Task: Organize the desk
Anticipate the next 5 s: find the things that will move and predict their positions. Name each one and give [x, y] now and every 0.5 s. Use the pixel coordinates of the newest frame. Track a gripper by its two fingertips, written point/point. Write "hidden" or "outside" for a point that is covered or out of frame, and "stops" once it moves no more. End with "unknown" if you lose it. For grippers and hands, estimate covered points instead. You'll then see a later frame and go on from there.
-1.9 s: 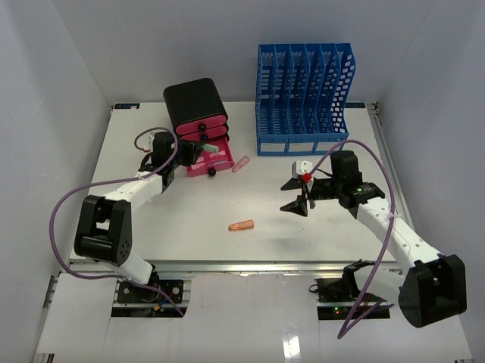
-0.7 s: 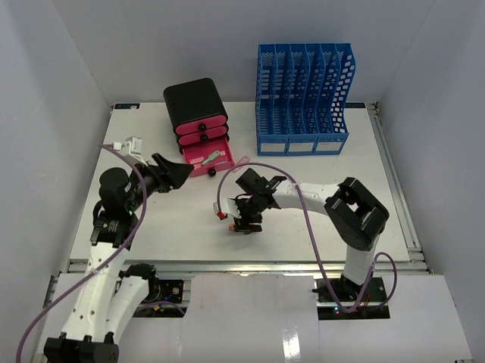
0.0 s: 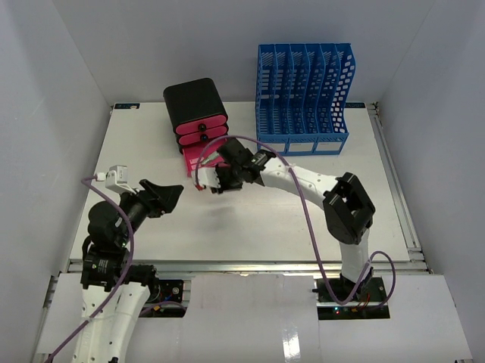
pink highlighter: hidden hidden [241, 163] [241, 163] [241, 163] [241, 166] [243, 176] [243, 183] [243, 184] [231, 173] hidden
robot's left gripper: [166, 188]/[182, 185] [166, 195]/[182, 191] [168, 198]/[183, 193] [170, 199]/[185, 195] [171, 200]/[186, 195] [171, 200]/[186, 195] [172, 201]/[187, 196] [172, 201]/[187, 197] [172, 202]/[186, 198] [175, 206]/[188, 201] [178, 210]/[190, 203]
robot's right gripper: [224, 188]/[222, 182] [209, 154]/[209, 148] [219, 157]/[218, 140] [242, 160]/[236, 142] [245, 170]/[239, 155] [242, 166]/[239, 157] [249, 175]/[245, 168] [256, 191]/[252, 180] [247, 191]/[246, 180] [242, 187]/[242, 182] [211, 147]/[210, 141]

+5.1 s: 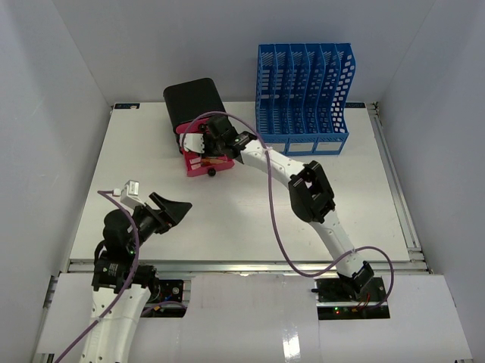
orange highlighter: [212, 161] [212, 163] [212, 163] hidden [208, 148] hidden hidden hidden hidden hidden hidden
pink drawer with black knob: [208, 157] [208, 157] [208, 157] [208, 157] [203, 143] [200, 134] stops
robot's left gripper: [178, 210]/[190, 203] [178, 209]/[190, 203] [178, 208]/[191, 203] [178, 206]/[190, 202] [177, 205]/[190, 201] [177, 205]/[190, 201] [178, 202]/[191, 200] [188, 191]/[201, 193] [192, 184]/[205, 188] [194, 185]/[207, 192] [194, 185]/[207, 193]
robot's right gripper: [210, 149]/[210, 143] [215, 157]/[215, 145] [221, 180]/[221, 179] [214, 181]/[214, 180] [211, 164]/[211, 161] [207, 158]/[206, 149] [225, 177]/[225, 164] [280, 178]/[291, 155] [304, 188]/[322, 173] [315, 196]/[337, 188] [318, 193]/[341, 185]

